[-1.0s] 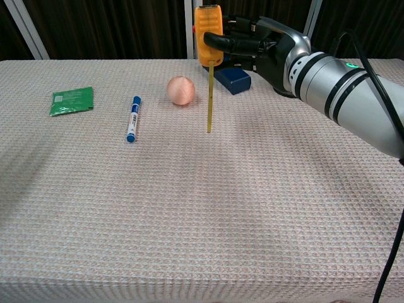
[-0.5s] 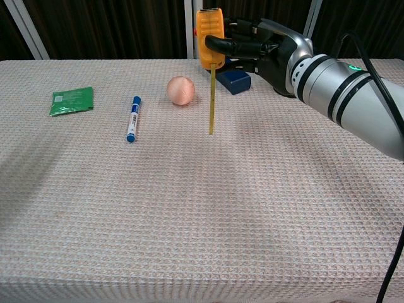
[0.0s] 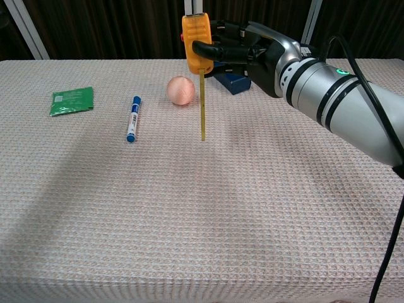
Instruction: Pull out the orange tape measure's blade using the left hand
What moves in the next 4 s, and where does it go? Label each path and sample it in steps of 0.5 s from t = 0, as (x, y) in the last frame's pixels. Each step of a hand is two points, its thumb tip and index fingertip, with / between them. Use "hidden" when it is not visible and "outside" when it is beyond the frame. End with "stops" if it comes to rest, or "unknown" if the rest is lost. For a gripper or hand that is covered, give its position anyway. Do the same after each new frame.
orange tape measure: (198, 44) (175, 49) (173, 48) (172, 48) (174, 49) (173, 50) (173, 51) (176, 62) (183, 80)
left hand: outside outside (191, 26)/(172, 5) (181, 23)/(170, 11) (175, 23)/(168, 15) (172, 18)/(168, 14) (169, 15)/(167, 11) outside outside
right hand: (193, 46)/(202, 26) (170, 52)/(180, 31) (167, 51)/(179, 30) (166, 51)/(178, 31) (168, 52)/(179, 32) (168, 53)/(179, 33) (168, 54)/(179, 34) (172, 66)/(180, 44) (179, 85)/(185, 61)

